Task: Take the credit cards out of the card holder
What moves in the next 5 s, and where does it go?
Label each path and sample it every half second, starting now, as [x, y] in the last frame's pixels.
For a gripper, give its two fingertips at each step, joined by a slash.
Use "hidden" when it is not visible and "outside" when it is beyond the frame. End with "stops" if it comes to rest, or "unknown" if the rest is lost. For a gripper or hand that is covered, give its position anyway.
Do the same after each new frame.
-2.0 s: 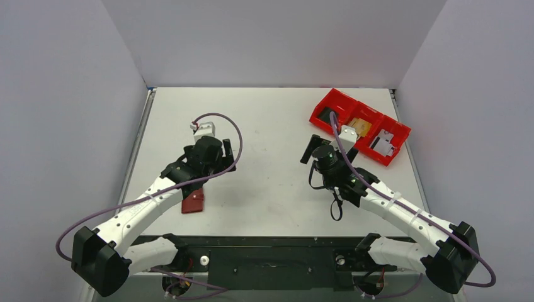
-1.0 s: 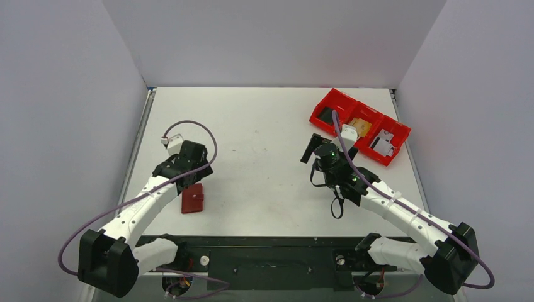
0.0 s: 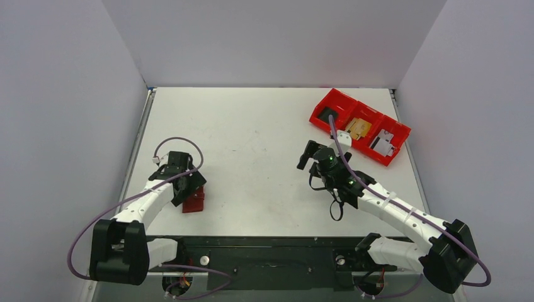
red card holder: [194, 198] [220, 191] [244, 189] stops
robot's left gripper: [186, 198]/[202, 185] [215, 189]/[230, 177] [228, 185]/[244, 173] [191, 190]/[208, 177] [185, 190]/[203, 177] [186, 191]/[203, 179] [191, 191]/[208, 179] [216, 191]/[228, 185] [219, 192]/[226, 188] [220, 193]/[226, 188] [227, 191]/[232, 188]
robot's right gripper: [298, 158]/[321, 166] [298, 159]/[320, 167] [288, 167]/[309, 172] [245, 179]/[258, 177] [240, 187]/[249, 184] [241, 189]/[247, 187] [243, 188]/[243, 188] [250, 188]/[250, 188] [241, 186]/[248, 184] [243, 187]/[248, 185] [245, 186]/[246, 186]

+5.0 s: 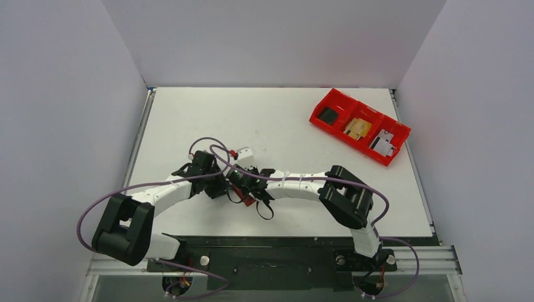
red card holder: [245, 191] [247, 190] [251, 185] [248, 185] [247, 186] [255, 185] [260, 185] stops
robot's left gripper: [227, 191]/[231, 188] [229, 187]/[234, 184] [225, 184]/[233, 179] [224, 181]/[233, 175] [223, 181]/[231, 176] [230, 186]/[238, 182] [237, 188]/[244, 185] [235, 187]/[241, 184] [240, 187]/[246, 185] [249, 182]/[254, 180] [263, 180]/[268, 179]
robot's right gripper: [245, 187]/[246, 186] [248, 185]/[248, 185] [253, 173]/[253, 173] [253, 178]/[253, 178] [250, 174]/[250, 174] [275, 177]/[275, 177] [284, 181]/[284, 181] [285, 182]/[285, 182] [285, 182]/[285, 182] [284, 180]/[286, 181] [282, 167]/[289, 168]

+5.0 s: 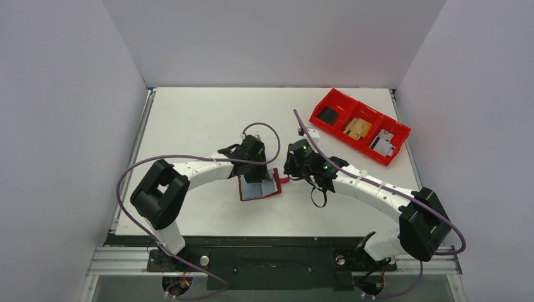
robot's left gripper: [263, 180]/[268, 179] [266, 181]/[272, 180] [255, 174]/[260, 172] [233, 180]/[238, 178] [233, 185]/[238, 183] [233, 187]/[238, 185] [233, 186]/[238, 184] [240, 180]/[243, 179] [246, 185]/[249, 183] [249, 184]/[249, 184] [254, 185]/[254, 185]
robot's right gripper: [282, 167]/[289, 168] [283, 169]/[286, 169] [267, 174]/[270, 174] [250, 182]/[259, 182] [246, 186]/[257, 185] [249, 186]/[250, 186] [251, 186]/[251, 186] [251, 186]/[251, 186] [251, 186]/[251, 186] [252, 187]/[255, 187] [260, 177]/[266, 177]

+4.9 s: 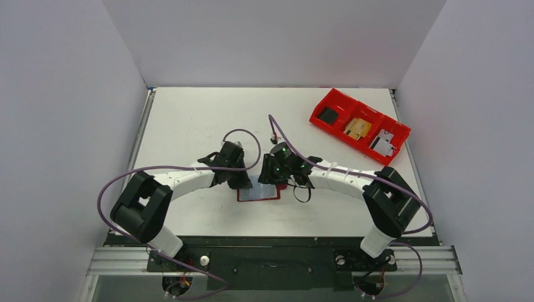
robot's left gripper: [252, 186]/[252, 186] [264, 181]/[266, 181] [269, 185]/[274, 184] [268, 179]/[278, 177] [249, 175]/[252, 174] [245, 181]/[245, 181] stops
robot's right gripper: [257, 181]/[262, 182] [273, 171]/[279, 171] [280, 175]/[286, 175] [279, 175]/[285, 176] [261, 180]/[266, 180] [252, 187]/[256, 188] [254, 187]/[258, 188] [256, 188]/[257, 188] [257, 187]/[257, 187] [262, 185]/[262, 185] [259, 186]/[261, 187]

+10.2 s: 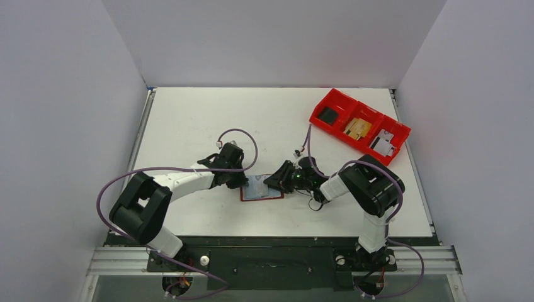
silver credit card: [259, 186] [259, 186] [269, 183] [284, 176] [321, 149] [373, 147] [385, 138] [381, 143] [381, 143] hidden [381, 143]
robot's left gripper: [247, 184]/[247, 184] [247, 184]/[247, 184] [247, 184]/[247, 184] [247, 184]/[247, 184] [250, 170]/[250, 170] [245, 167]/[254, 166] [244, 167]/[256, 166] [243, 167]/[255, 166] [242, 167]/[254, 166] [237, 169]/[250, 167] [221, 176]/[233, 172]
robot's right gripper: [262, 183]/[264, 185] [260, 185]/[260, 186] [269, 181]/[269, 181] [282, 175]/[282, 175] [321, 146]/[321, 146] [375, 139]/[375, 139] [393, 126]/[393, 126] [390, 135]/[390, 135] [381, 128]/[393, 134] [353, 125]/[367, 133] [286, 155]/[300, 159]

